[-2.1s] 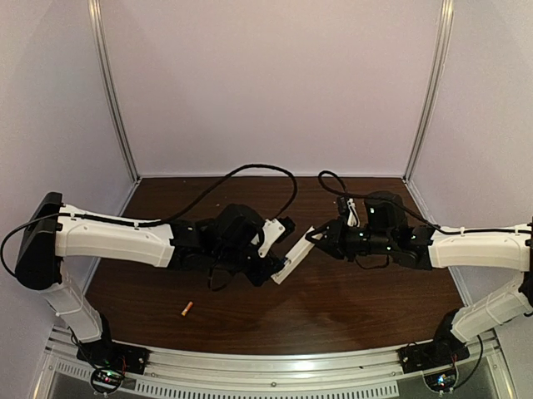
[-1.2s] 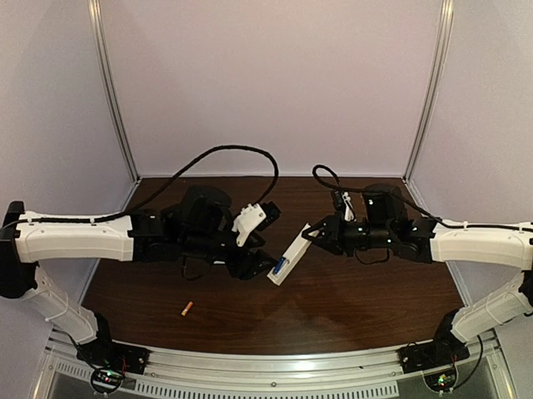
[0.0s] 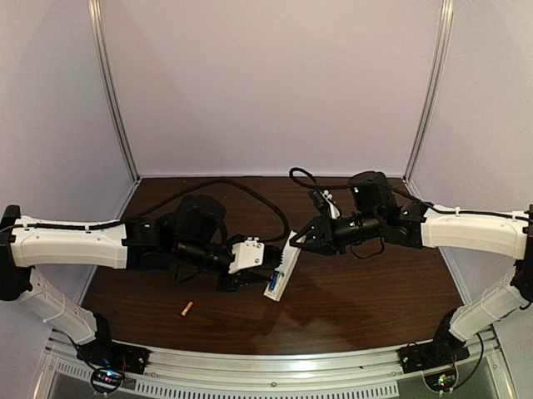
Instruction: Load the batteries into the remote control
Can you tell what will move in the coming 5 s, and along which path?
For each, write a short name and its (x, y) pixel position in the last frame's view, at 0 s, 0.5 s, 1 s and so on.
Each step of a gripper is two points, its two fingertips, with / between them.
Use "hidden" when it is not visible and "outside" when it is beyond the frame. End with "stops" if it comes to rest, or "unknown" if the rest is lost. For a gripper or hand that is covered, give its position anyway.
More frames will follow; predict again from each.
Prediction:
white remote control: (283, 266) (282, 267) (282, 269) (283, 269) (285, 268) (287, 263) (286, 260) (285, 256) (285, 254) stops
blue battery: (273, 281) (272, 283) (272, 285) (273, 286) (275, 285) (276, 280) (275, 276) (274, 273) (275, 270) stops
robot's left gripper: (272, 269)/(271, 280) (277, 268)/(276, 279) (278, 273)/(277, 278) (278, 276)/(278, 280) (281, 275)/(281, 279) (282, 268)/(282, 274) (280, 262)/(280, 275) (274, 253)/(274, 270) (265, 249)/(272, 267) (269, 254)/(276, 264) (274, 259)/(278, 264)
robot's right gripper: (290, 243)/(295, 246) (289, 244)/(294, 247) (289, 244)/(294, 247) (289, 244)/(293, 247) (292, 242)/(296, 245) (295, 239)/(299, 243) (295, 237)/(299, 240) (294, 235)/(297, 238) (295, 230)/(298, 232) stops

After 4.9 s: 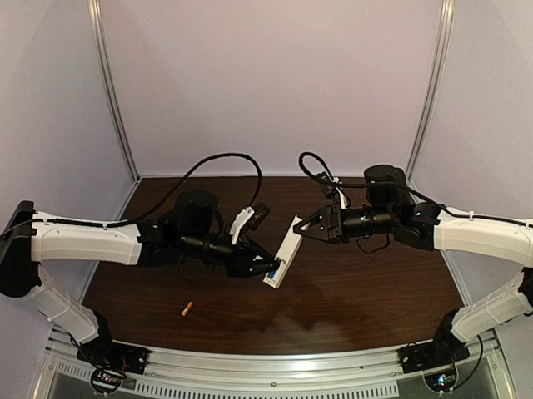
white remote control: (285, 252) (287, 247) (290, 248) (294, 253) (297, 258) (301, 254) (309, 249) (327, 242) (328, 244) (330, 244) (332, 247)
blue battery: (274, 269) (276, 263) (279, 264) (283, 268) (286, 274) (290, 270) (297, 264) (315, 256) (316, 259) (317, 259) (320, 262)
orange battery: (187, 308) (187, 308) (187, 308) (187, 308) (187, 308) (201, 307) (220, 305) (244, 303) hidden (239, 301) (239, 301)
robot's left gripper: (273, 259)/(277, 265) (274, 257)/(276, 259) (263, 248)/(272, 255) (210, 266)/(225, 274) (176, 305)/(189, 311) (184, 309)/(190, 312) (225, 303)/(227, 305) (241, 305)/(241, 308) (240, 292)/(237, 306) (214, 232)/(231, 268) (198, 274)/(228, 283)
robot's right gripper: (294, 229)/(297, 231) (296, 226)/(299, 228) (299, 225)/(302, 226) (305, 228)/(309, 229) (306, 236)/(310, 238) (306, 238)/(310, 240) (322, 223)/(325, 225) (339, 223)/(342, 225) (339, 223)/(343, 226) stops

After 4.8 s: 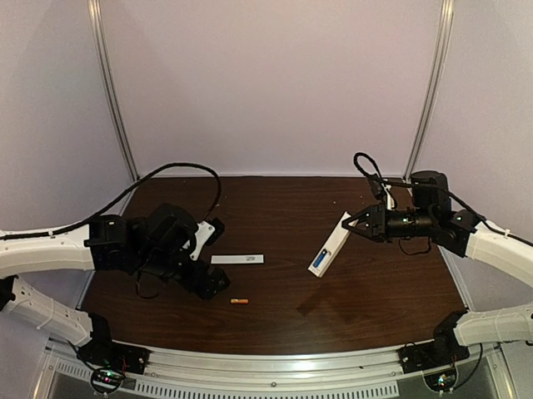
white remote control: (331, 244) (333, 251) (334, 254) stops
blue battery: (319, 259) (321, 266) (322, 269) stops
robot's left gripper: (201, 263)/(229, 283) (199, 296)/(230, 292) (214, 309)/(238, 303) (231, 311)/(250, 305) (235, 311)/(253, 305) (234, 304)/(251, 298) (235, 297)/(252, 292) (235, 296)/(250, 293) (234, 292)/(242, 291) (237, 290)/(239, 291) (241, 293)/(243, 294)
robot's right gripper: (343, 223)/(346, 226) (344, 231)/(348, 233) (345, 234)/(349, 236) stops

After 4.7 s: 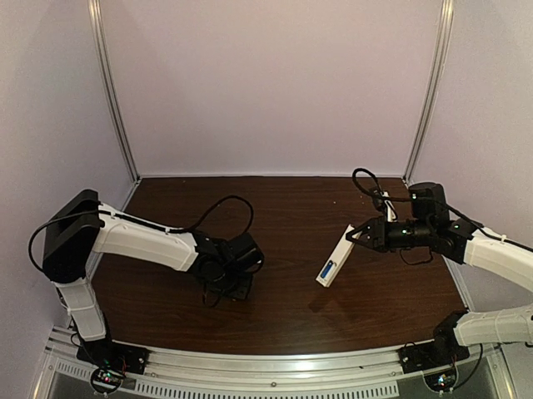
white remote control: (337, 255) (336, 255) (335, 255) (334, 255) (332, 257) (330, 259) (327, 254) (321, 254) (316, 254) (315, 254) (313, 258)
blue battery: (326, 270) (325, 269) (324, 269) (322, 269) (320, 271) (317, 271) (312, 265) (305, 266) (300, 264) (298, 264) (297, 268)
orange battery: (236, 294) (240, 296) (244, 298) (251, 294) (262, 283) (274, 271) (293, 258) (296, 262) (300, 265) (295, 271) (295, 273)
robot's left gripper: (237, 291)/(240, 292) (246, 296)/(248, 297) (245, 297)/(251, 300) (238, 300)/(244, 304) (243, 300)/(245, 302) (272, 270)/(274, 272) (285, 265)/(287, 267) (287, 267)/(289, 269) (292, 271)/(295, 273) (286, 275)/(288, 277) (288, 278)/(290, 280)
robot's right gripper: (347, 236)/(351, 237) (347, 236)/(351, 238) (346, 236)/(350, 238) (346, 234)/(350, 236) (345, 237)/(348, 239) (344, 239)/(346, 242) (341, 235)/(343, 238) (334, 237)/(335, 240) (328, 236)/(330, 239) (328, 237)/(330, 240) (326, 242)/(328, 246)

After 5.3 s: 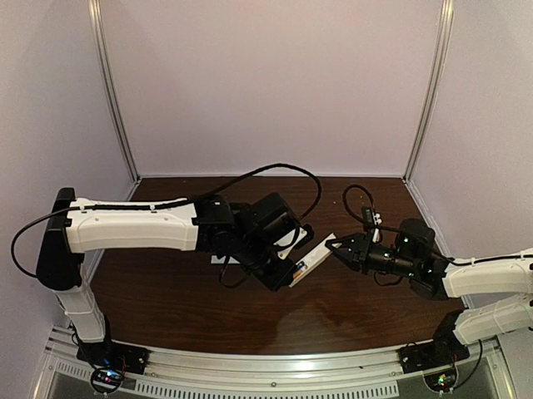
white remote control: (312, 260) (312, 261) (312, 262) (313, 263) (313, 263) (312, 264) (311, 265) (309, 270) (306, 269) (303, 270) (302, 271)
blue battery: (297, 269) (296, 269) (296, 270) (297, 271) (297, 271) (297, 272) (296, 274) (294, 279) (292, 278) (290, 280) (288, 281)
orange battery: (296, 274) (298, 273) (297, 275) (293, 279) hidden hidden (291, 280) (290, 286) (288, 286) stops
robot's left gripper: (287, 278)/(290, 280) (289, 277)/(292, 279) (289, 277)/(293, 280) (285, 273)/(296, 282) (285, 270)/(296, 279) (276, 252)/(301, 272) (262, 245)/(270, 270) (260, 274)/(258, 289) (270, 289)/(267, 298) (274, 284)/(272, 289) (276, 286)/(275, 290)
robot's right gripper: (326, 244)/(328, 247) (326, 244)/(327, 249) (327, 245)/(328, 250) (328, 246)/(329, 250) (328, 245)/(329, 250) (328, 243)/(329, 248) (329, 247)/(329, 252) (326, 251)/(326, 256) (322, 249)/(322, 254) (319, 250)/(319, 255) (317, 250)/(318, 255)

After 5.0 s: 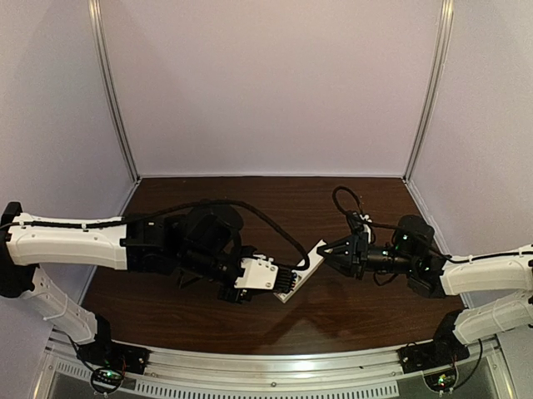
white remote control: (301, 271) (301, 269) (307, 265) (323, 255) (330, 254) (332, 254) (333, 254) (333, 254) (333, 255) (334, 255) (337, 253)
blue battery: (288, 281) (287, 280) (292, 276) (308, 266) (315, 264) (317, 264) (319, 264) (319, 265) (319, 265) (320, 266) (323, 263)
orange battery: (286, 288) (284, 300) (284, 351) (284, 359) (284, 359) (284, 359) (284, 359) (284, 358) (284, 355) (282, 347) (272, 321)
robot's left gripper: (276, 286)/(275, 290) (282, 286)/(281, 291) (278, 265)/(277, 280) (289, 336)/(282, 358) (288, 343)/(282, 367) (291, 344)/(276, 371) (292, 350)/(277, 374) (293, 347)/(280, 370) (291, 347)/(282, 364) (289, 343)/(282, 358) (264, 313)/(266, 327)
robot's right gripper: (317, 250)/(317, 255) (315, 249)/(315, 254) (318, 250)/(318, 255) (338, 237)/(341, 241) (345, 236)/(348, 240) (348, 235)/(350, 239) (348, 236)/(350, 240) (349, 237)/(351, 241) (349, 237)/(351, 241) (348, 237)/(351, 241) (354, 235)/(356, 239)

